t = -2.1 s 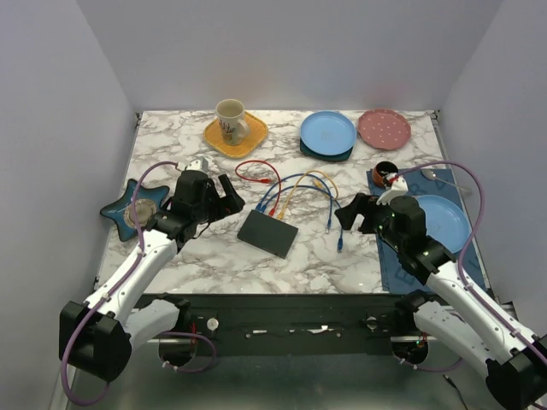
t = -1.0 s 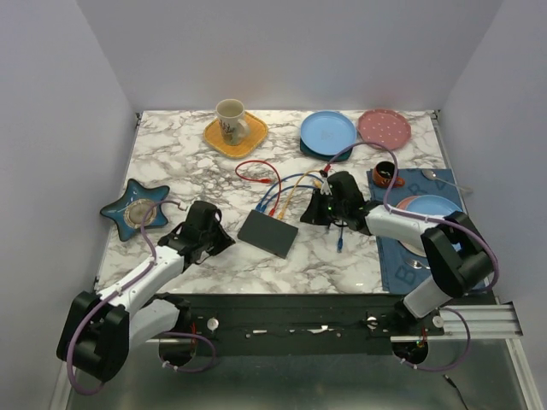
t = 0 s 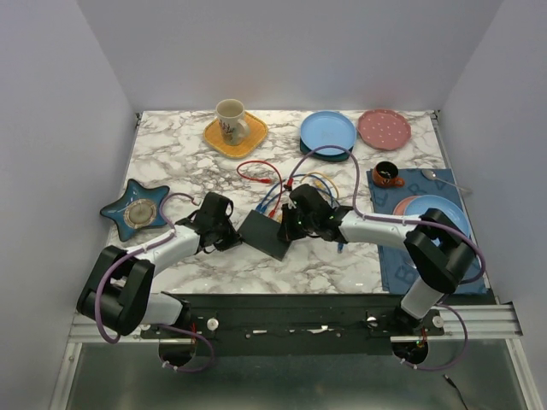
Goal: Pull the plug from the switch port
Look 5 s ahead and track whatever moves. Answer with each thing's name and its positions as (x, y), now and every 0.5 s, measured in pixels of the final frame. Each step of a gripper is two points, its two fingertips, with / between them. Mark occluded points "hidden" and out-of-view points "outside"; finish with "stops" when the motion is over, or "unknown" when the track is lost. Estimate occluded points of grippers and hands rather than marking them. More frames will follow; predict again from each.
black network switch: (266, 235) (266, 235) (265, 234) (269, 228) (270, 227) (270, 227) (270, 227) (272, 224) (278, 210) (285, 201) (286, 200)
yellow network cable: (309, 190) (309, 190) (317, 202) (339, 241) (340, 243) (340, 243) (340, 243) (341, 244) (343, 250) (344, 245) (344, 245)
red network cable: (262, 180) (262, 180) (275, 186) (316, 201) (317, 205) (319, 206) (319, 206) (320, 205) (327, 206) (334, 201) (337, 201)
blue network cable: (301, 193) (301, 193) (311, 204) (340, 245) (340, 245) (340, 245) (340, 245) (341, 246) (346, 249) stops
blue network cable: (310, 208) (310, 208) (320, 219) (341, 255) (342, 255) (342, 255) (342, 255) (342, 255) (345, 254) stops
robot's left gripper: (241, 241)/(241, 241) (239, 244)/(239, 244) (244, 241)/(244, 240) (251, 221)/(252, 220) (240, 216)/(255, 212) (256, 247)/(256, 247) (259, 259)/(259, 259) (266, 253)/(266, 253) (258, 232)/(258, 232) (256, 207)/(256, 207) (268, 229)/(268, 229)
robot's right gripper: (279, 234)/(279, 234) (295, 223)/(295, 223) (289, 238)/(289, 238) (284, 246)/(284, 246) (296, 189)/(296, 189) (302, 197)/(302, 197) (311, 208)/(311, 208) (313, 214)/(313, 214) (310, 219)/(310, 219) (305, 195)/(305, 195) (332, 193)/(332, 193)

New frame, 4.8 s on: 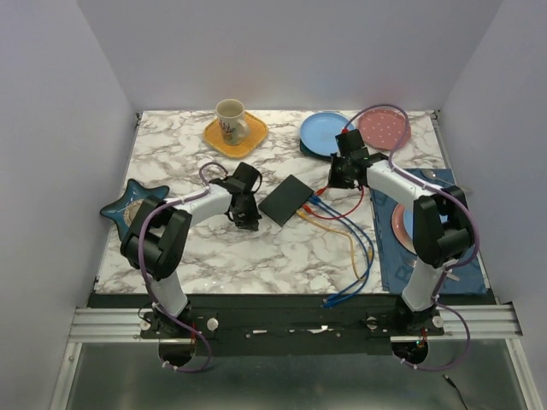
black network switch: (286, 200) (286, 200) (285, 190) (278, 188) (278, 188) (278, 188) (274, 189) (269, 190) stops
yellow network cable: (344, 245) (344, 245) (329, 253) (274, 259) (274, 259) (274, 259) (273, 259) (269, 261) stops
red network cable: (337, 201) (337, 201) (332, 210) (315, 218) (315, 218) (315, 218) (313, 218) (307, 221) (305, 223) (306, 227) (306, 227)
blue network cable: (348, 248) (348, 248) (337, 253) (279, 265) (279, 265) (279, 265) (278, 265) (273, 267) stops
blue network cable: (346, 252) (346, 252) (333, 257) (276, 268) (276, 268) (276, 268) (276, 269) (272, 270) stops
robot's left gripper: (257, 228)/(257, 228) (277, 230)/(277, 230) (282, 218)/(282, 218) (266, 209)/(266, 209) (246, 211)/(268, 200) (236, 206)/(250, 196) (245, 199)/(257, 190) (239, 197)/(252, 188) (219, 195)/(238, 180) (226, 212)/(242, 199) (228, 209)/(243, 195)
robot's right gripper: (328, 186)/(328, 186) (332, 204)/(332, 204) (318, 213)/(318, 213) (300, 216)/(300, 216) (303, 194)/(319, 195) (308, 179)/(308, 179) (305, 192)/(305, 192) (295, 201)/(295, 201) (305, 201)/(328, 204) (321, 218)/(322, 218) (319, 236)/(330, 236)

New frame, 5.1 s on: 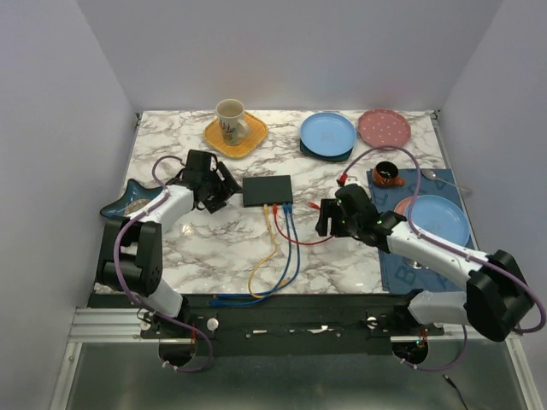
robot's left gripper: (227, 204)/(243, 191) (226, 186)/(250, 177) (212, 189)/(234, 177) (238, 184)/(261, 175) (245, 206)/(262, 196) (254, 213)/(261, 204) (255, 212)/(260, 204) (257, 217)/(262, 209) (261, 212)/(264, 205) stops
robot's right gripper: (317, 227)/(338, 226) (329, 185)/(358, 184) (342, 182)/(370, 187) (310, 191)/(334, 190) (292, 183)/(301, 182) (278, 185)/(280, 185) (276, 191)/(276, 191) (274, 194)/(274, 194) stops

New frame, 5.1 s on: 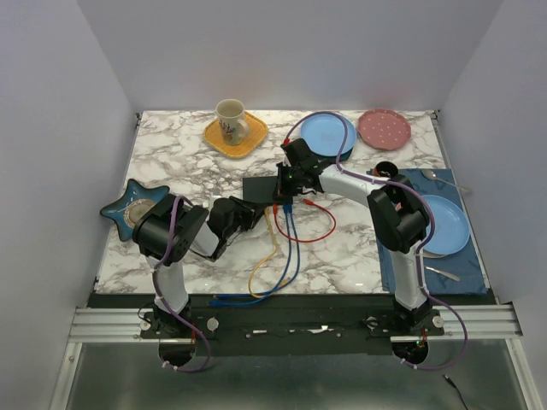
yellow network cable: (267, 261) (267, 261) (267, 261) (267, 262) (268, 264) (268, 264) (269, 264) (269, 263) (253, 249) (222, 226) (213, 219)
blue network cable: (271, 267) (271, 267) (271, 267) (271, 268) (271, 268) (271, 268) (271, 268) (271, 268) (268, 263) (262, 254) (259, 249)
robot's left gripper: (263, 209)/(265, 204) (264, 206)/(264, 206) (264, 206)/(264, 206) (264, 207)/(264, 206) (263, 212)/(263, 212) (263, 212)/(263, 212) (263, 213)/(263, 212) (263, 219)/(263, 219) (242, 195)/(242, 195) (177, 162)/(177, 162) (176, 174)/(176, 174)
robot's right gripper: (273, 197)/(273, 197) (273, 197)/(273, 197) (274, 197)/(274, 197) (277, 207)/(277, 207) (273, 202)/(273, 202) (271, 214)/(271, 214) (266, 209)/(266, 209) (266, 208)/(266, 208) (277, 189)/(277, 189) (291, 201)/(291, 201) (296, 211)/(296, 211)

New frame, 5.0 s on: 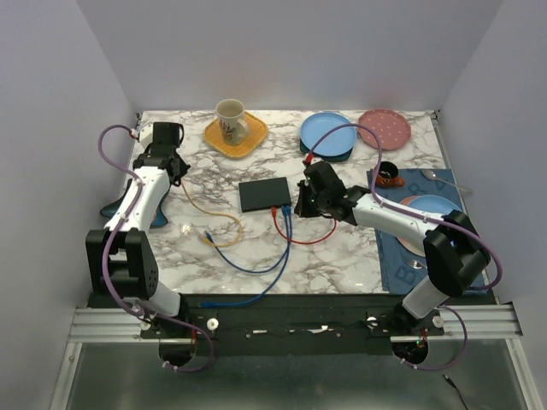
black network switch: (264, 194) (264, 194) (264, 194) (264, 194) (264, 194) (264, 194) (269, 198) (275, 202) (281, 211) (284, 211) (291, 213)
yellow network cable: (213, 219) (211, 224) (205, 226) (200, 222) (168, 225) stops
red network cable: (305, 224) (305, 224) (305, 224) (305, 224) (305, 224) (305, 224) (308, 229) (312, 234) (317, 247) (320, 248) (327, 247)
blue network cable: (259, 249) (258, 252) (258, 252) (258, 252) (258, 252) (258, 252) (260, 256) (261, 261) (265, 270) (267, 271) (275, 271)
blue network cable: (261, 272) (261, 272) (261, 272) (261, 272) (261, 272) (261, 272) (260, 275) (260, 278) (261, 285) (262, 285) (269, 284)
robot's left gripper: (176, 174)/(176, 174) (174, 188)/(195, 171) (217, 192)/(234, 184) (246, 230)/(246, 230) (209, 217)/(209, 217) (224, 198)/(224, 197) (231, 214)/(231, 214) (242, 207)/(242, 207) (254, 209)/(254, 209) (240, 197)/(257, 184) (272, 218)/(284, 208)
robot's right gripper: (296, 211)/(296, 211) (296, 210)/(296, 210) (294, 208)/(294, 208) (294, 209)/(294, 209) (291, 205)/(291, 205) (277, 178)/(277, 178) (277, 165)/(277, 165) (278, 180)/(278, 180) (293, 196)/(293, 196) (297, 183)/(297, 183) (293, 215)/(293, 215)

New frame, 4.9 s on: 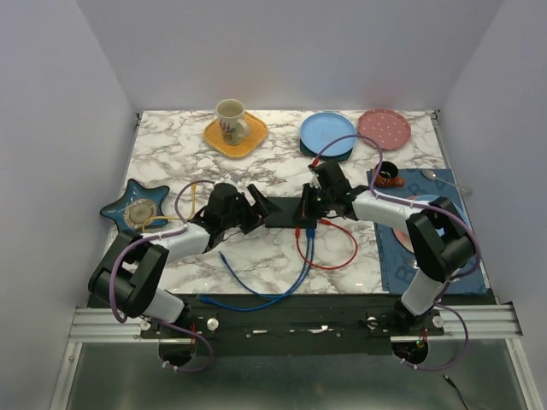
robot's left gripper: (265, 221)/(280, 209) (271, 220)/(280, 212) (267, 220)/(282, 208) (278, 224)/(291, 212) (290, 233)/(296, 227) (295, 231)/(299, 226) stops

